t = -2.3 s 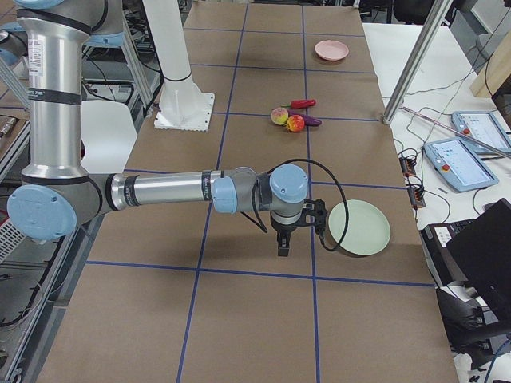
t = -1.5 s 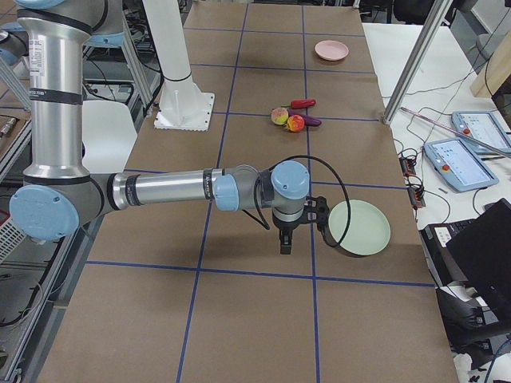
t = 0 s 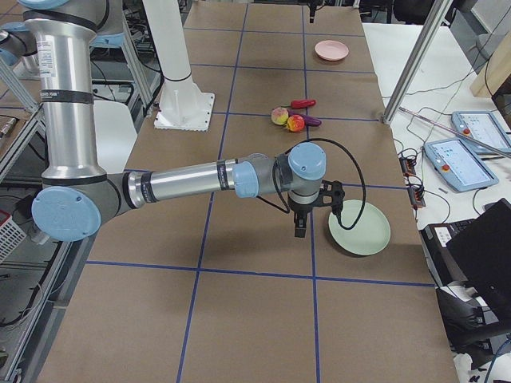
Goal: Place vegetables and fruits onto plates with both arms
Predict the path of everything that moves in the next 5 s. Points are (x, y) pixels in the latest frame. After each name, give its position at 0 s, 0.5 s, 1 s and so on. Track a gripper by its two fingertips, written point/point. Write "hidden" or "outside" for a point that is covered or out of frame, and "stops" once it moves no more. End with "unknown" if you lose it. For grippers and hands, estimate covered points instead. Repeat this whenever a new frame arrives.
red chili pepper: (302, 104) (302, 104) (302, 104) (303, 102) (304, 100) (305, 97) (315, 83) (329, 66) (338, 51) (346, 38) (343, 41)
robot's left gripper: (311, 21)/(310, 29) (303, 52)/(305, 61) (299, 83)/(303, 93) (300, 96)/(303, 106) (298, 103)/(301, 110) (300, 103)/(302, 107) (310, 89)/(312, 93) (326, 71)/(327, 74) (338, 51)/(338, 55) (342, 40)/(342, 45) (339, 44)/(339, 48)
robot's right gripper: (300, 205)/(299, 232) (300, 204)/(300, 230) (301, 202)/(301, 228) (301, 201)/(302, 226) (301, 200)/(302, 226) (301, 199)/(302, 225) (309, 188)/(310, 213) (321, 147)/(321, 168) (323, 115)/(319, 132) (320, 103)/(315, 117) (315, 102)/(310, 115)

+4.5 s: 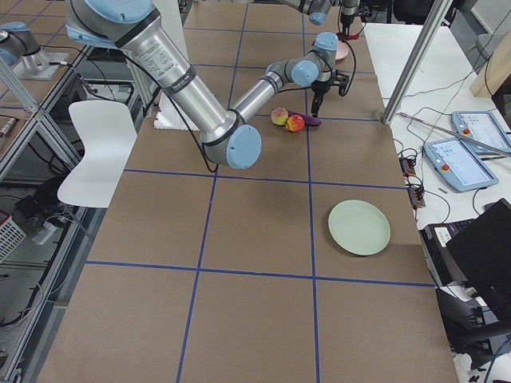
red chili pepper: (346, 37) (343, 41) (341, 44) stops
red pomegranate: (295, 124) (295, 124) (295, 124) (295, 124) (295, 124) (295, 124) (295, 124) (297, 122) (306, 114) (319, 125) (333, 144)
robot's left gripper: (342, 40)/(342, 44) (339, 44)/(339, 48) (339, 42)/(338, 50) (341, 37)/(340, 50) (343, 36)/(342, 48) (341, 35)/(340, 46) (339, 32)/(338, 43) (339, 30)/(338, 41) (338, 38)/(339, 49) (323, 68)/(324, 77) (314, 92)/(314, 102)
robot's right gripper: (320, 103)/(315, 117) (315, 102)/(310, 115) (306, 106)/(301, 118) (300, 112)/(296, 124) (299, 115)/(294, 126) (299, 116)/(295, 127) (299, 115)/(296, 127) (298, 117)/(295, 127) (305, 107)/(302, 117) (323, 113)/(320, 126) (338, 132)/(338, 146)

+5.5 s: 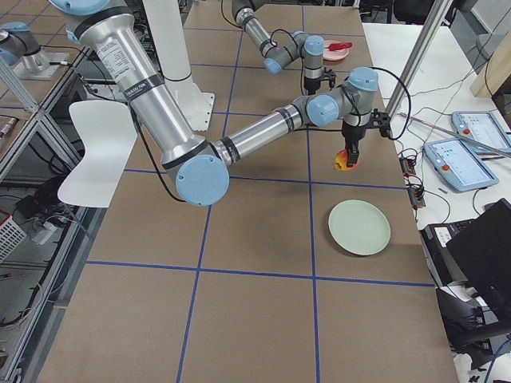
purple eggplant: hidden hidden hidden (313, 106) (329, 83) (345, 60) (348, 48) (346, 40) (342, 41) (338, 49) (337, 50)
red pomegranate: (347, 160) (352, 173) (357, 185) (360, 196) (359, 207) (357, 217) (352, 218) (345, 216) stops
robot's left gripper: (310, 105)/(309, 115) (305, 111)/(303, 122) (303, 117)/(302, 124) (311, 110)/(312, 115) (330, 90)/(331, 94) (348, 62)/(348, 66) (358, 37)/(358, 42) (352, 34)/(352, 39) (343, 45)/(343, 49) (340, 46)/(339, 55) (348, 32)/(345, 44)
robot's right gripper: (347, 150)/(349, 165) (352, 163)/(354, 178) (358, 176)/(361, 191) (364, 189)/(367, 204) (364, 202)/(368, 217) (356, 201)/(361, 218) (351, 177)/(354, 196) (342, 133)/(340, 151) (328, 110)/(322, 127) (314, 100)/(308, 115) (295, 97)/(290, 110)

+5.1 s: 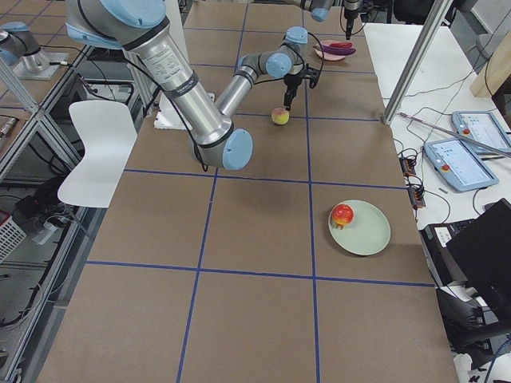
yellow-pink peach: (279, 116) (279, 116) (279, 116) (279, 116) (282, 114) (294, 107) (305, 101) (334, 139) (362, 178) (369, 221) (364, 226)
robot's left gripper: (348, 30)/(346, 42) (349, 19)/(346, 30) (348, 16)/(345, 27) (348, 15)/(345, 26) (348, 15)/(345, 27) (348, 15)/(345, 26) (345, 15)/(341, 26) (331, 13)/(327, 23) (322, 8)/(317, 17) (318, 2)/(313, 11) (318, 2)/(313, 10)
robot's right gripper: (294, 97)/(288, 110) (288, 102)/(284, 114) (286, 104)/(282, 116) (284, 108)/(280, 119) (282, 110)/(279, 121) (286, 108)/(282, 118) (310, 98)/(307, 109) (341, 123)/(343, 138) (361, 171)/(368, 188) (365, 213)/(375, 231) (354, 225)/(364, 241)

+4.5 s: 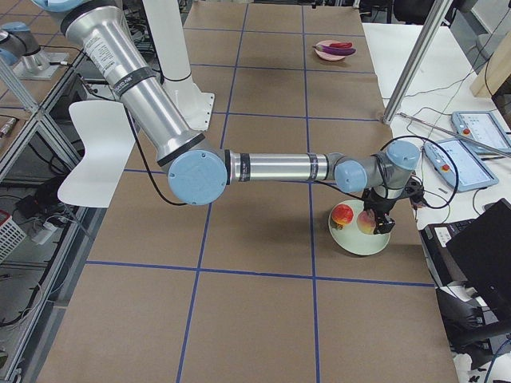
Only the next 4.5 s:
yellow-pink peach: (369, 222) (364, 226) (359, 230) (354, 235) stops
robot's left gripper: (318, 2)/(313, 11) (318, 2)/(313, 10) (318, 1)/(313, 9) outside/(313, 5) outside outside outside stops
robot's right gripper: (365, 214)/(375, 231) (354, 225)/(363, 241) (359, 216)/(369, 236) (358, 194)/(367, 218) (317, 196)/(322, 222) (294, 210)/(296, 238) (286, 217)/(286, 244) (281, 222)/(279, 250) (278, 231)/(276, 259) (278, 238)/(278, 266)

